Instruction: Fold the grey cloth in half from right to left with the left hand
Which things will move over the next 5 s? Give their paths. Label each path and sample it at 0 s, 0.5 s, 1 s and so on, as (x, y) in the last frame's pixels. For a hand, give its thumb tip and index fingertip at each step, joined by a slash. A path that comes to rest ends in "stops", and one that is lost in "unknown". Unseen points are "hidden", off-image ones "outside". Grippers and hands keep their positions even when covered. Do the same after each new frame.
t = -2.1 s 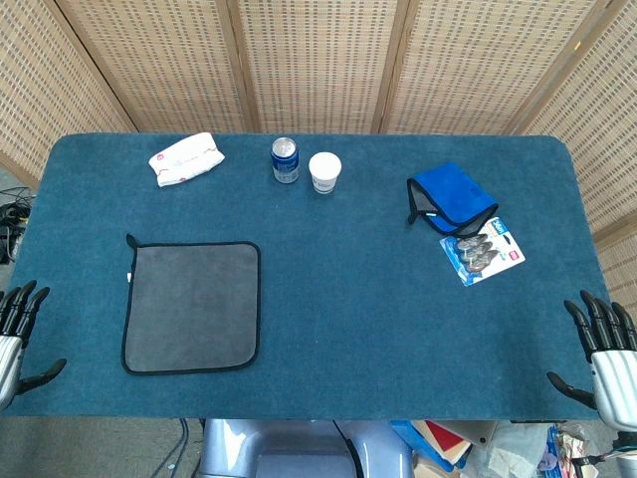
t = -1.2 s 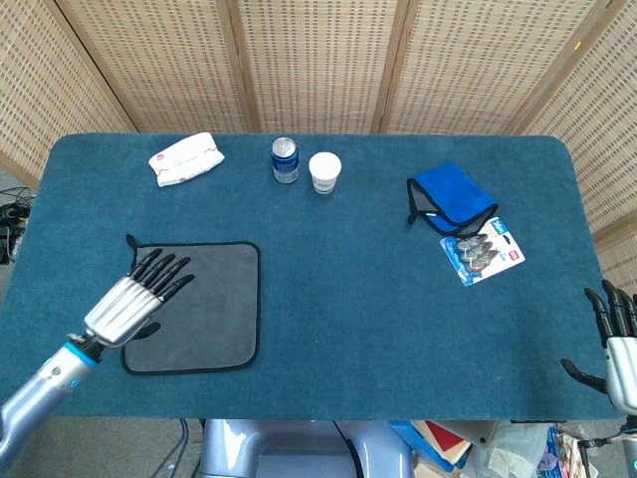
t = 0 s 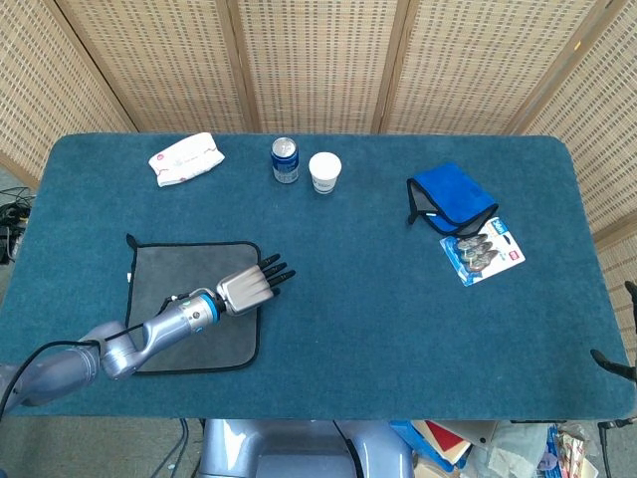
grey cloth with green underside: (192, 308) (192, 308) (192, 308) (192, 308) (192, 307) (188, 307) (180, 307) (169, 307) (164, 307) stops
left robot hand: (256, 303)/(278, 293) (258, 303)/(279, 294) (254, 301)/(267, 295) (253, 301)/(263, 296) (252, 302)/(261, 297) (240, 302)/(249, 297) (209, 300)/(219, 295) (167, 300)/(178, 294) (146, 301)/(157, 295) (135, 299)/(146, 293) (133, 304)/(152, 293)
right robot hand: (591, 351)/(626, 282) (591, 351)/(626, 282) (591, 351)/(626, 282) (591, 351)/(625, 282) (590, 352)/(625, 283) (588, 352)/(622, 283) (585, 353)/(617, 284) (580, 353)/(611, 284) (578, 353)/(608, 285) stops

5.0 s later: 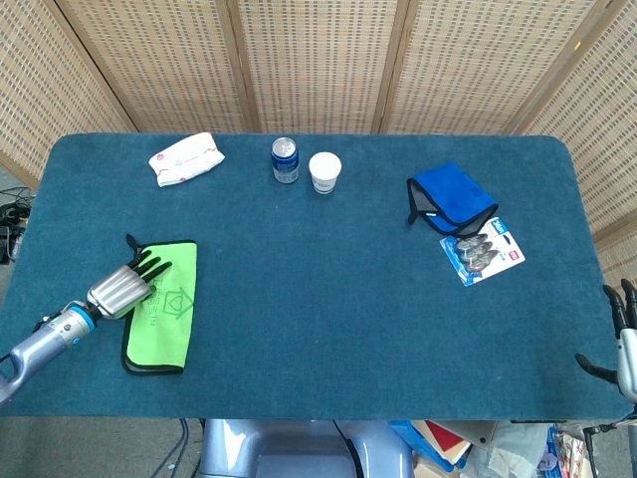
left robot hand: (133, 304)/(152, 293) (115, 323)/(168, 278) (121, 358)/(143, 332) (128, 376)/(140, 356) (134, 373)/(143, 357) (135, 369)/(143, 357) (136, 367)/(142, 358) (136, 368)/(141, 360) (135, 370)/(140, 362) (132, 373)/(141, 361) (109, 367)/(137, 317)
right robot hand: (575, 355)/(604, 286) (573, 356)/(601, 287) (571, 358)/(598, 288) (570, 358)/(597, 289) (572, 358)/(599, 288) (573, 358)/(600, 288) (573, 358)/(601, 289) (572, 359)/(600, 289) (571, 359)/(598, 290) (571, 360)/(599, 290) (567, 361)/(592, 291)

